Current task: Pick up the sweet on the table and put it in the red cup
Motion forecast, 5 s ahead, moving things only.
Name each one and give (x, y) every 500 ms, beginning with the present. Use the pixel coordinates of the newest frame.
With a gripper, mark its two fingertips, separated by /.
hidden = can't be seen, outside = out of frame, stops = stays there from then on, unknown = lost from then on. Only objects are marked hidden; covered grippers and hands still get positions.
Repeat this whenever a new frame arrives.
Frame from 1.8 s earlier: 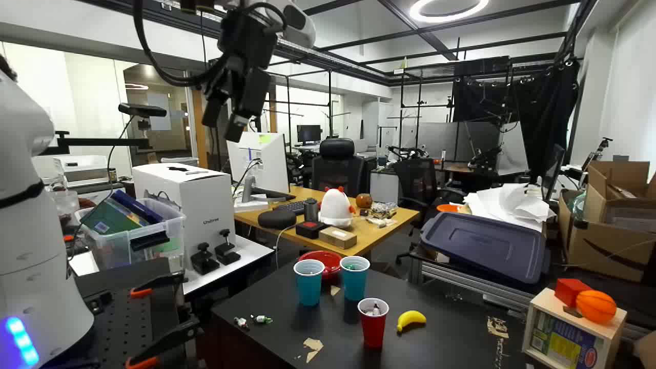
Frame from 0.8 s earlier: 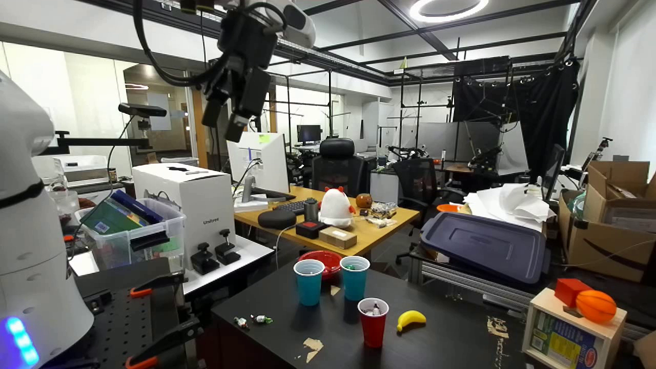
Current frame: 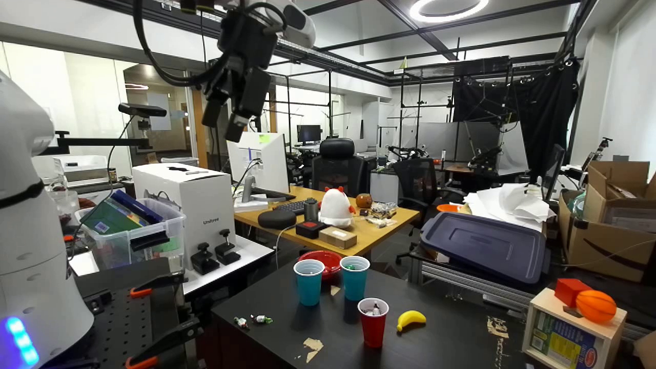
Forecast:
gripper: (234, 141)/(211, 127) (234, 141)/(211, 127) (255, 155)/(230, 141) (284, 197)/(260, 178) (291, 232)/(270, 212) (279, 266)/(262, 245) (272, 292)/(261, 270) (272, 310)/(265, 288) (266, 327)/(262, 302) (274, 332)/(272, 307) (270, 335)/(269, 309)

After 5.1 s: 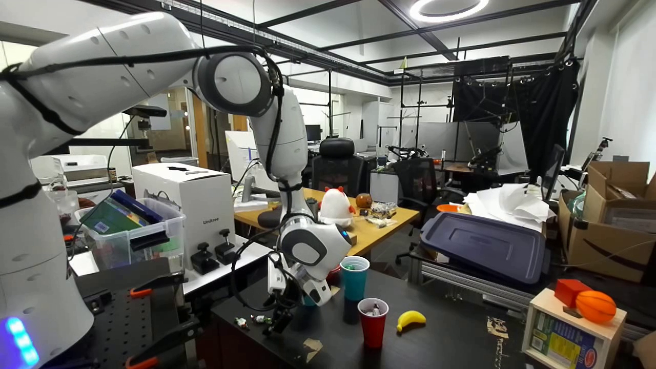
green and white wrapped sweet: (261, 320) (261, 320) (261, 320) (261, 320) (262, 318) (263, 317) (268, 299) (276, 292) (303, 291) (328, 292) (352, 293)
gripper: (267, 334)/(266, 308) (263, 329)/(264, 303) (263, 328)/(265, 306) (260, 330)/(262, 312) (260, 326)/(260, 320) (264, 323)/(264, 317) (269, 303)/(270, 297) (276, 297)/(276, 292) (312, 292)/(313, 286) (341, 282)/(340, 277) (356, 296)/(356, 290)

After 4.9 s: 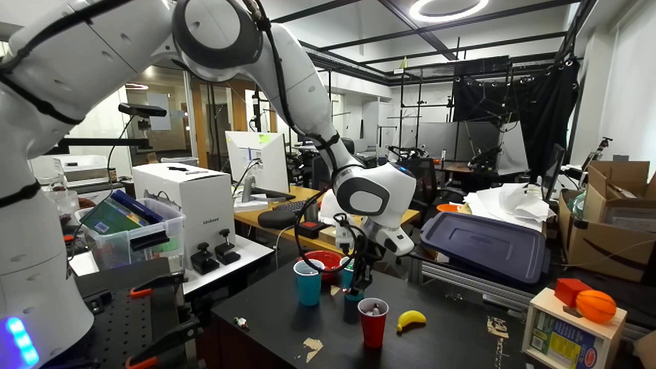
green and white wrapped sweet: (351, 292) (364, 298) (378, 303) (377, 308) stops
gripper: (354, 294)/(354, 289) (375, 298)/(374, 291) (381, 299)/(379, 290) (379, 299)/(376, 277) (327, 296)/(328, 272) (288, 304)/(293, 279) (276, 318)/(280, 293) (265, 331)/(271, 307) (253, 340)/(263, 316) (247, 333)/(258, 310) (243, 333)/(255, 310)

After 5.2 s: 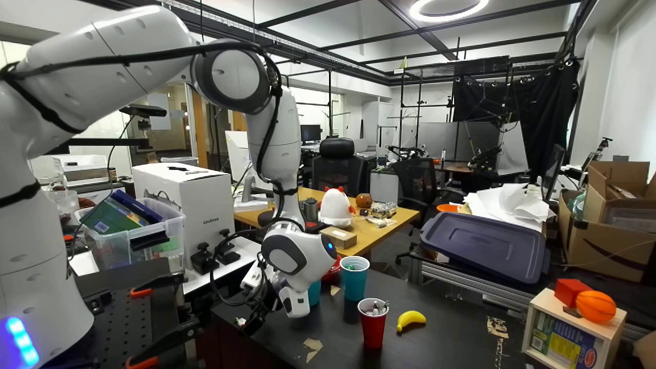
gripper: (241, 334)/(253, 311) (238, 331)/(246, 313) (237, 323)/(239, 318) (237, 319)/(237, 319) (238, 319)/(238, 318) (235, 317)/(235, 316) (228, 318)/(232, 307) (227, 322)/(236, 296) (234, 322)/(242, 294) (240, 323)/(247, 295) (236, 327)/(243, 299)

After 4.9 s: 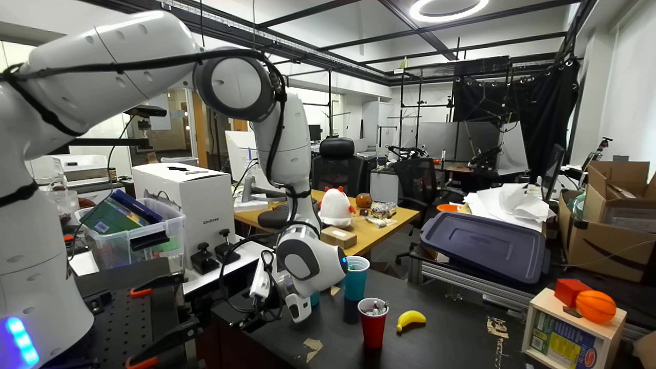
white wrapped sweet with dark ends: (239, 325) (239, 325) (239, 325) (239, 325) (239, 325) (239, 325) (241, 323) (253, 314) (268, 302) (296, 294) (326, 287)
gripper: (236, 327)/(244, 298) (235, 330)/(242, 301) (241, 334)/(247, 304) (239, 340)/(243, 310) (237, 338)/(240, 316) (238, 329)/(239, 324) (239, 328)/(240, 324) (257, 318)/(257, 314) (269, 305)/(269, 300) (294, 299)/(293, 294) (326, 286)/(325, 282)

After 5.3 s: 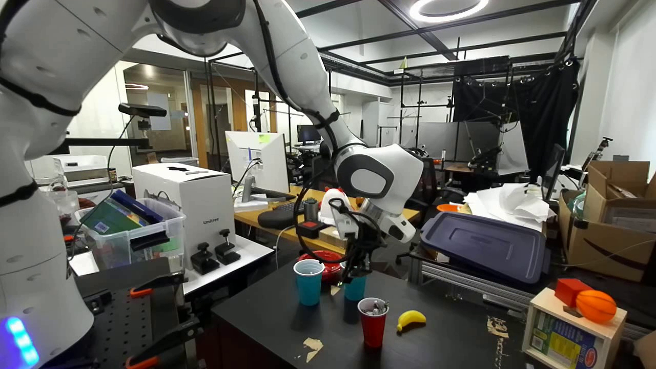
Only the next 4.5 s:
white wrapped sweet with dark ends: (342, 283) (361, 291) (371, 300) (375, 307) stops
gripper: (347, 283)/(346, 279) (367, 289)/(366, 286) (373, 296)/(371, 293) (378, 303)/(376, 299) (383, 311)/(374, 295) (387, 304)/(374, 283) (396, 290)/(381, 270) (414, 273)/(392, 257) (412, 251)/(387, 239) (384, 217)/(360, 206)

